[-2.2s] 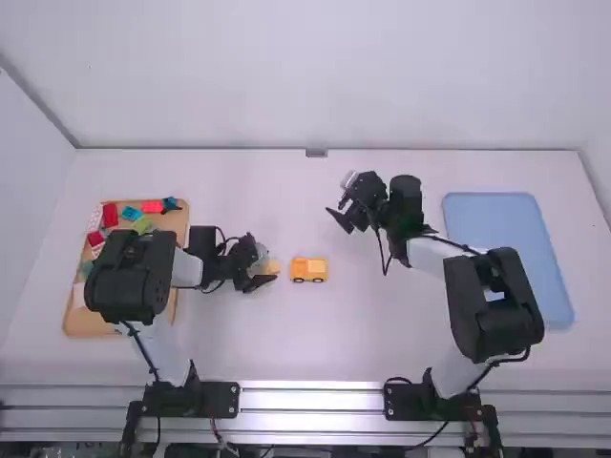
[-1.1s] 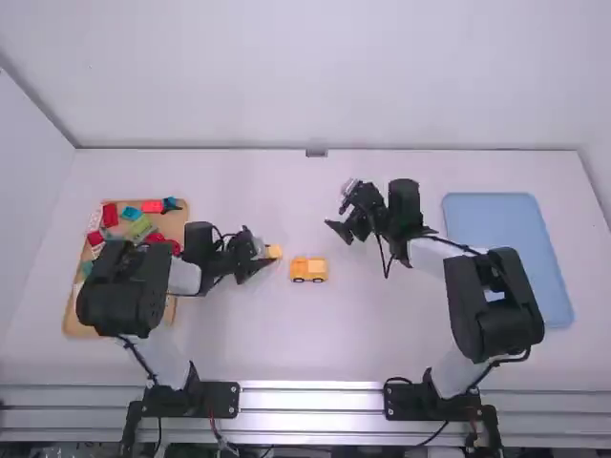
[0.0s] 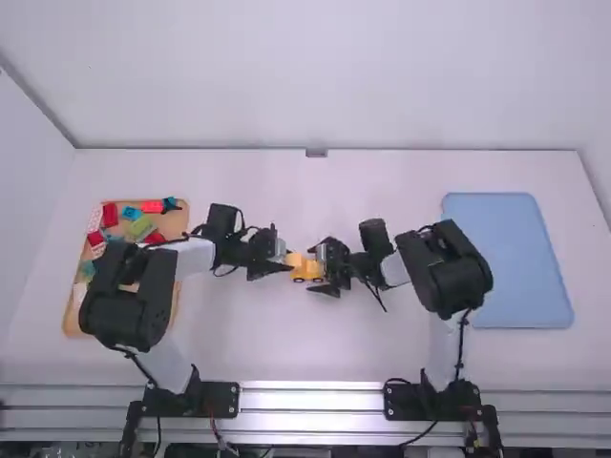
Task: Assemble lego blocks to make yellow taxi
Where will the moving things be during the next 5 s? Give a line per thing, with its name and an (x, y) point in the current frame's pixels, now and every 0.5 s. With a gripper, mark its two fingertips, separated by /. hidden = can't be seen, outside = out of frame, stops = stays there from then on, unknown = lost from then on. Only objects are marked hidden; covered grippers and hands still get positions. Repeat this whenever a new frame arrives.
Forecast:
robot's left gripper: (293, 256)/(293, 267) (295, 257)/(295, 268) (297, 260)/(297, 271) (299, 263)/(299, 273) stops

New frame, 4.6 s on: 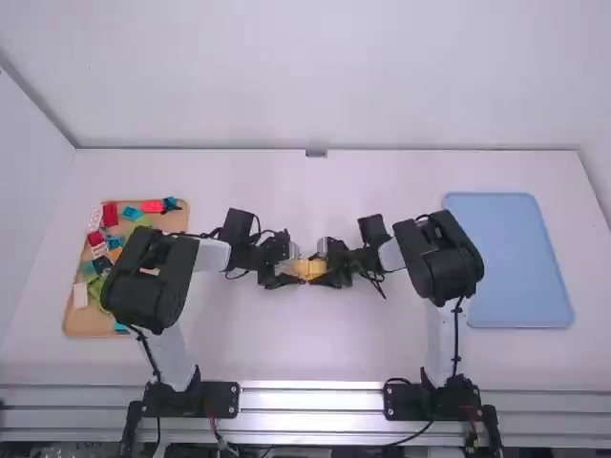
robot's left gripper: (300, 254)/(301, 281) (301, 256)/(302, 275) (302, 262)/(302, 272) (302, 254)/(302, 281) (300, 254)/(300, 254) (303, 266)/(303, 266) (306, 268)/(306, 268) (305, 267)/(305, 267) (293, 244)/(293, 244) (277, 199)/(295, 229) (248, 192)/(280, 208)
robot's right gripper: (309, 280)/(309, 262) (309, 281)/(309, 263) (309, 281)/(309, 263) (309, 281)/(309, 263) (309, 281)/(309, 263) (309, 281)/(309, 263) (309, 281)/(309, 262) (310, 281)/(309, 262) (309, 281)/(308, 262) (310, 284)/(311, 252) (328, 276)/(335, 245)

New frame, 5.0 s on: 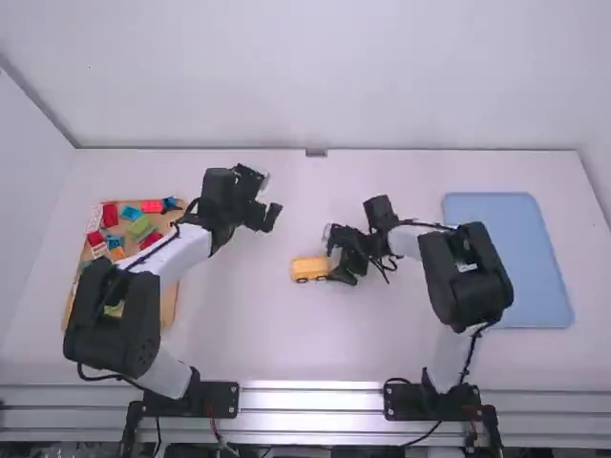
orange lego block: (119, 258) hidden hidden (119, 258) (119, 258) (120, 258) (121, 259) (121, 259) hidden hidden (260, 203)
robot's left gripper: (248, 192)/(280, 208) (174, 203)/(214, 201) (91, 239)/(128, 216) (95, 253)/(132, 232) (105, 260)/(131, 243) (108, 264)/(131, 248) (114, 267)/(133, 255) (120, 265)/(133, 256) (121, 262)/(133, 255) (176, 218)/(187, 217) (250, 204)/(257, 210)
robot's right gripper: (328, 276)/(335, 245) (349, 256)/(363, 226) (342, 247)/(354, 214) (341, 245)/(353, 212) (341, 245)/(353, 212) (338, 247)/(349, 214) (338, 247)/(349, 213) (338, 247)/(348, 214) (337, 245)/(348, 212) (319, 224)/(334, 191) (300, 211)/(313, 177)

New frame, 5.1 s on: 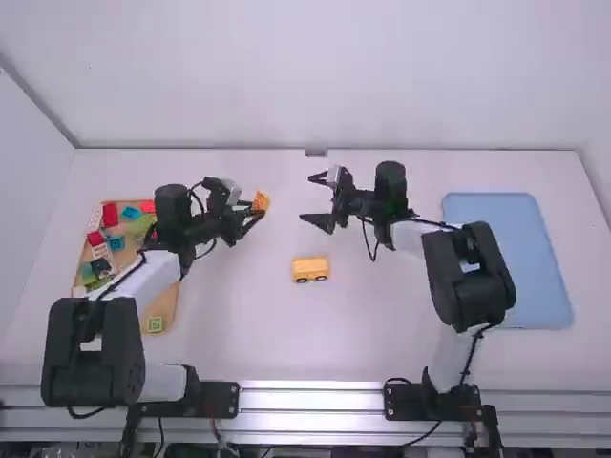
orange lego block: (260, 203) (284, 207) (285, 207) (288, 200) (310, 205) (305, 223) (287, 249) (277, 264) (274, 268) stops
robot's left gripper: (257, 205)/(263, 212) (282, 207)/(287, 216) (283, 206)/(288, 216) (276, 194)/(293, 228) (244, 208)/(274, 223) (193, 189)/(235, 196) (161, 226)/(207, 222) (131, 247)/(176, 229) (124, 253)/(166, 230) stops
robot's right gripper: (301, 214)/(309, 179) (297, 225)/(289, 191) (290, 217)/(285, 198) (288, 212)/(285, 200) (314, 195)/(321, 190) (299, 218)/(306, 211) (278, 249)/(280, 239) (266, 267)/(264, 257) (266, 271)/(265, 261) (264, 272)/(262, 262) (266, 276)/(264, 260)

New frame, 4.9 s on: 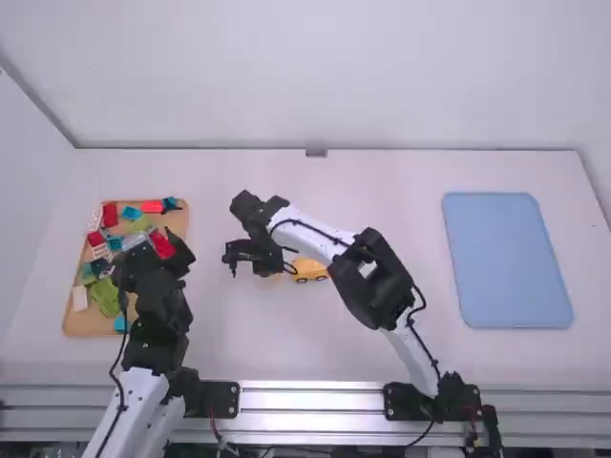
robot's left gripper: (124, 253)/(166, 230) (123, 253)/(165, 230) (136, 245)/(180, 227) (208, 215)/(246, 230) (237, 211)/(261, 241) (241, 220)/(264, 249) (260, 214)/(272, 252) (262, 232)/(270, 267) (266, 246)/(273, 279) (270, 262)/(273, 281) (270, 255)/(272, 264)
robot's right gripper: (264, 274)/(263, 260) (267, 279)/(264, 246) (284, 211)/(297, 179) (304, 212)/(322, 185) (326, 191)/(350, 167) (330, 222)/(343, 192) (323, 220)/(331, 186) (323, 224)/(331, 192) (321, 228)/(328, 195) stops

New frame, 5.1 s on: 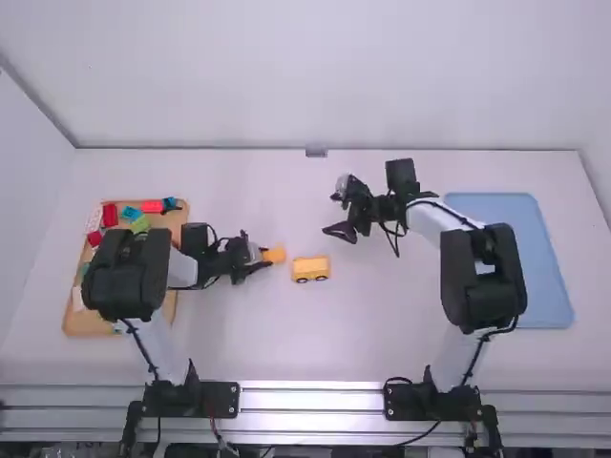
orange lego block: (273, 256) (285, 249) (290, 252) (291, 255) (291, 256) (292, 257) (297, 261) (301, 263) (303, 264) stops
robot's left gripper: (270, 252)/(272, 261) (284, 248)/(286, 258) (286, 249)/(288, 259) (287, 251)/(289, 261) (288, 253)/(290, 263) (289, 254)/(291, 264) (297, 260)/(299, 270) (298, 254)/(299, 264) (299, 256)/(300, 266) (301, 261)/(301, 271) (304, 259)/(304, 270)
robot's right gripper: (324, 230)/(331, 198) (324, 260)/(324, 223) (315, 282)/(315, 247) (314, 286)/(314, 251) (313, 284)/(311, 250) (311, 281)/(309, 260) (312, 285)/(311, 258) (312, 282)/(311, 264) stops

